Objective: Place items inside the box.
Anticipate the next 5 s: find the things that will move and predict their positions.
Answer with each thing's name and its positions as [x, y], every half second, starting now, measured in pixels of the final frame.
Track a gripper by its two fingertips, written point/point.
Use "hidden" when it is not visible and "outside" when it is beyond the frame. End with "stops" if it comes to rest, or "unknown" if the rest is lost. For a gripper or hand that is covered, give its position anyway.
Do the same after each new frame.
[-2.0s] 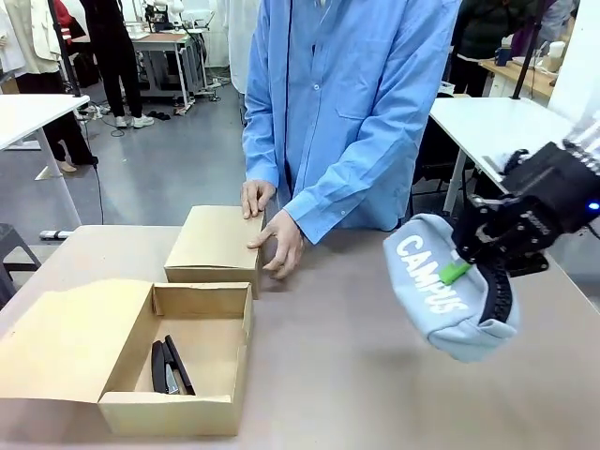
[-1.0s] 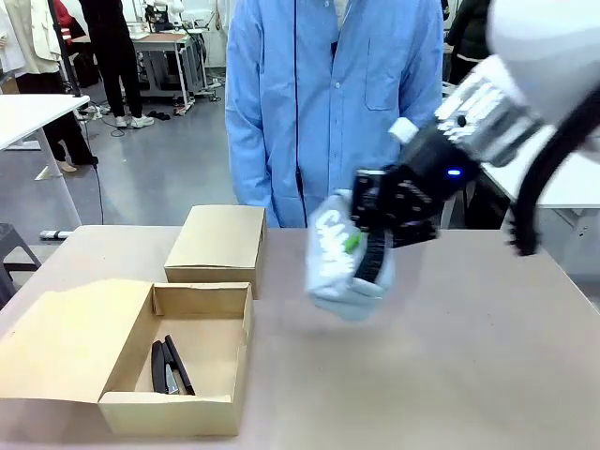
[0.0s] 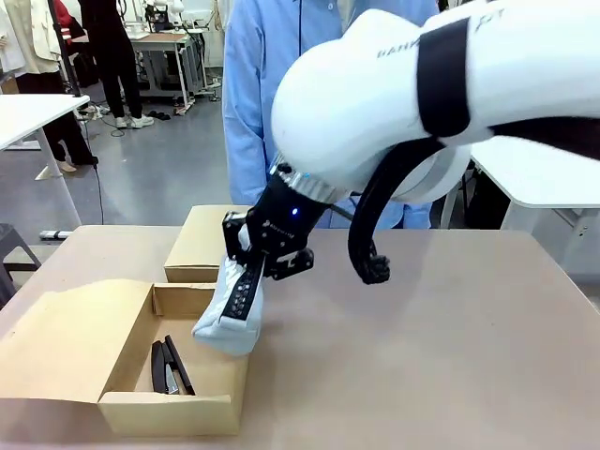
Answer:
light blue CAMPUS pencil case: [232, 296] [214, 325] [206, 340] [207, 346] [212, 346] [216, 346] stops
robot's right gripper: [247, 291]/[243, 289] [226, 322]/[222, 320] [217, 335]/[213, 334] [220, 346]/[216, 346] [244, 344]/[196, 334] [240, 346]/[200, 337] [242, 331]/[190, 319] [319, 308]/[263, 286] [313, 308]/[257, 286] [454, 264]/[428, 200] outside

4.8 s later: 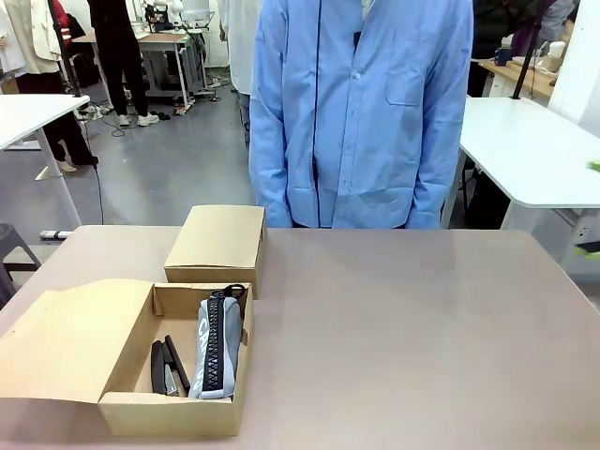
light blue CAMPUS pencil case: [217, 346] [217, 346] [217, 346] [217, 346] [217, 346] [217, 346] [217, 346] [217, 346] [217, 346] [222, 346] [231, 347]
black stapler: [170, 368] [170, 368] [170, 368] [170, 368] [170, 368] [170, 368] [170, 368] [170, 368] [170, 368] [175, 368] [184, 370]
robot's left gripper: outside outside outside outside outside [31, 235]/[39, 209] [35, 248]/[40, 216] [16, 265]/[22, 224] [4, 321]/[13, 284] [33, 332]/[46, 296] [49, 304]/[70, 268]
robot's right gripper: [592, 252]/outside [598, 285]/outside outside stops

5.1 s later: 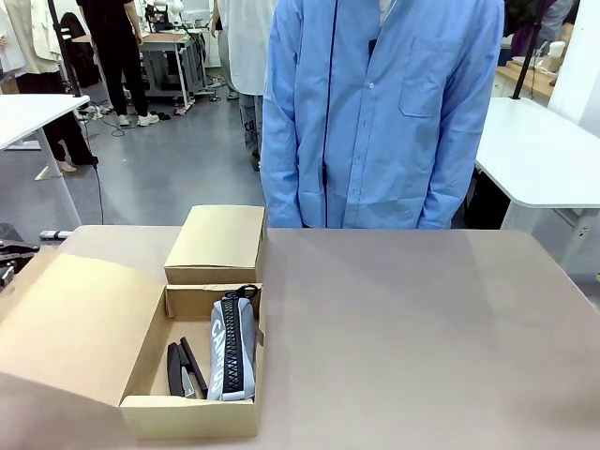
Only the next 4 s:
cardboard box with hinged lid: [139, 345] [148, 335] [171, 343] [197, 355] stops
robot's left gripper: [50, 301]/[72, 264] [89, 293]/[113, 250] [150, 308]/[173, 268] [200, 342]/[221, 303] [203, 341]/[223, 301] [107, 305]/[149, 275] outside/[8, 236] outside outside

